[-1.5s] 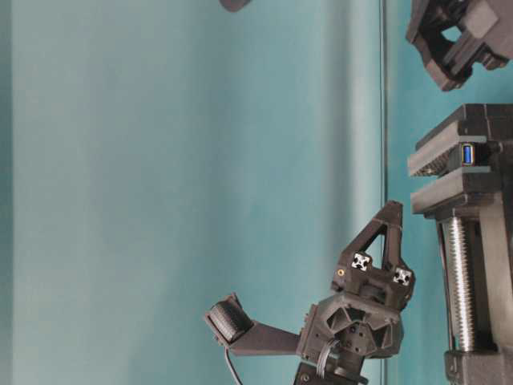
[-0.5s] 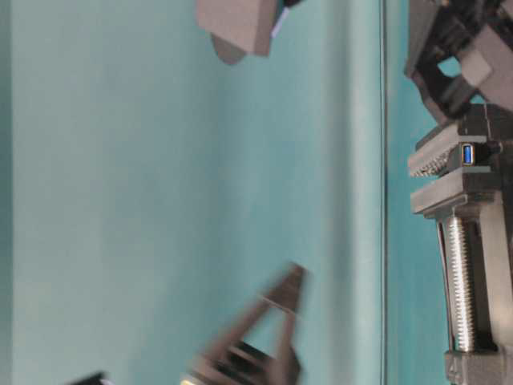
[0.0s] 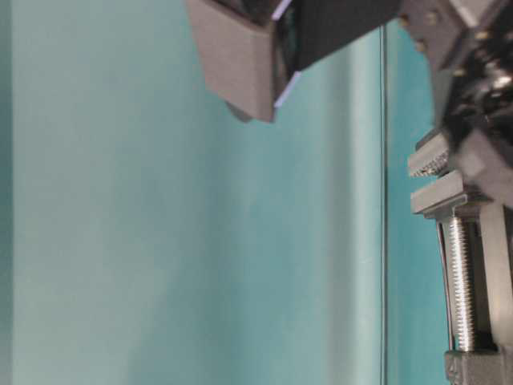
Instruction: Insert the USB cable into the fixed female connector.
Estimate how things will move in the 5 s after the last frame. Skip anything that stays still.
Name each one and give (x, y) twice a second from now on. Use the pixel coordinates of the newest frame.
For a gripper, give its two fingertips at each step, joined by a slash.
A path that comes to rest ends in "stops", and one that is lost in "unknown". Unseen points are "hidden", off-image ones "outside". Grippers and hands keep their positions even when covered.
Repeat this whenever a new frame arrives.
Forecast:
right gripper: (465, 168)/(477, 164) outside outside outside outside (484, 112)/(499, 108) (489, 132)/(501, 132) outside outside outside outside

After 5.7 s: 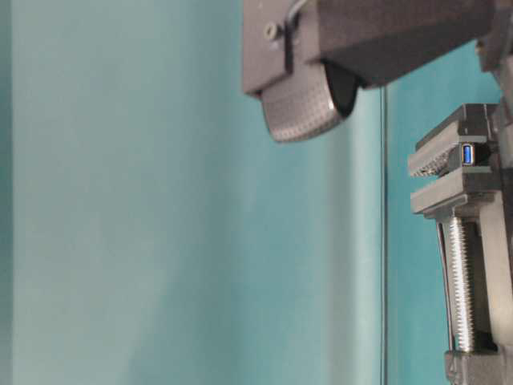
right gripper: outside (504, 164)/(503, 148) (492, 164)/(491, 146) (484, 162)/(482, 145) (481, 162)/(479, 144) (479, 162)/(478, 144) (478, 162)/(477, 144) (475, 161)/(474, 144) stops

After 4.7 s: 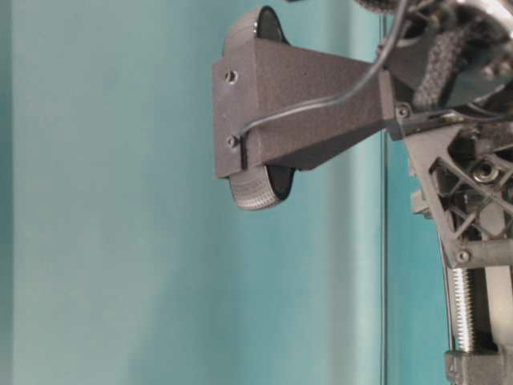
right gripper: (474, 161)/(472, 144) (474, 161)/(472, 143) (474, 160)/(472, 143) (474, 160)/(472, 143) (474, 160)/(472, 143) (474, 160)/(472, 143) (474, 160)/(472, 143) (473, 161)/(471, 143) (475, 167)/(472, 139) (477, 170)/(473, 132) (480, 168)/(475, 123)

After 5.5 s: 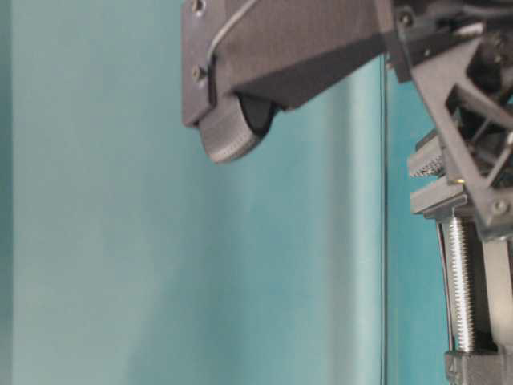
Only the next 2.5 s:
right gripper: (483, 165)/(476, 114) (496, 127)/(490, 87) (507, 87)/(501, 62) (511, 54)/(508, 36) outside outside

